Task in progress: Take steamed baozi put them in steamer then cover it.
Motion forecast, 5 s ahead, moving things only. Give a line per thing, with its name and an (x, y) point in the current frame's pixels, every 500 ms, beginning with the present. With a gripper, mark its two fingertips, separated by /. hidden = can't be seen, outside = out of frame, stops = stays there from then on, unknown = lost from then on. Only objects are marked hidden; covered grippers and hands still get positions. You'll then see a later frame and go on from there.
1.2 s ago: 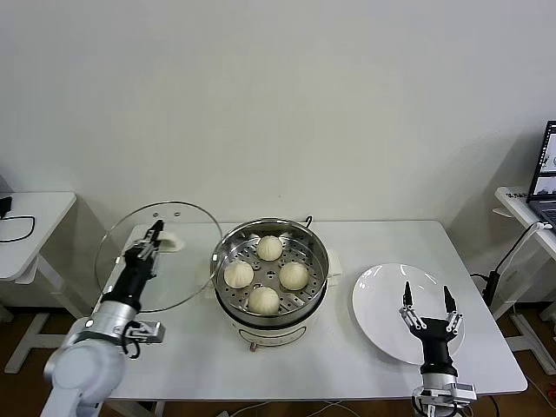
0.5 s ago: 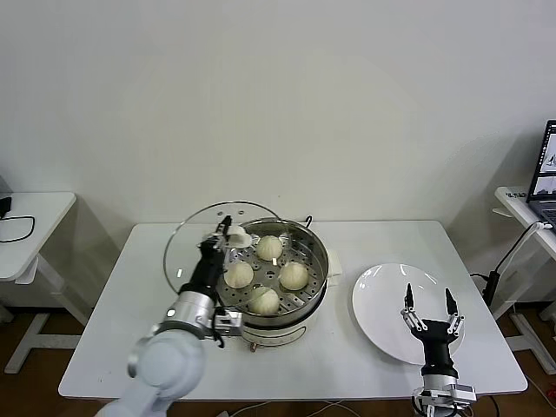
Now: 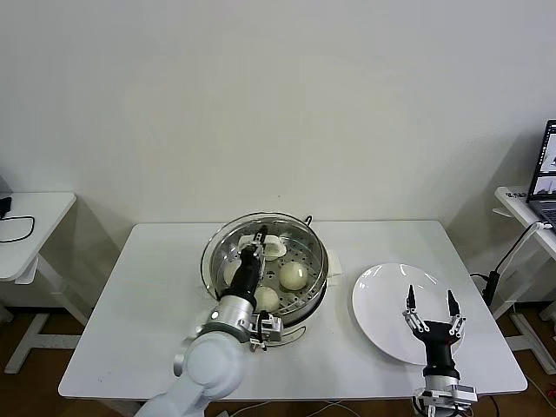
robot's left gripper: (263, 223)/(264, 227) (273, 224)/(274, 228) (275, 223)/(276, 227) (276, 229)/(276, 233) (275, 230)/(275, 234) (272, 228)/(273, 241) (263, 229)/(269, 254) (211, 227)/(241, 249) (166, 245)/(208, 256) (162, 257)/(204, 265) (169, 262)/(212, 270)
robot's right gripper: (452, 292)/(413, 286) (453, 293)/(414, 288) (454, 293)/(415, 288) (453, 292)/(414, 287) (451, 291)/(412, 287) (449, 290)/(411, 286) (451, 291)/(412, 287) (450, 287)/(412, 282) (447, 278)/(408, 275) (440, 272)/(399, 270) (436, 271)/(395, 269)

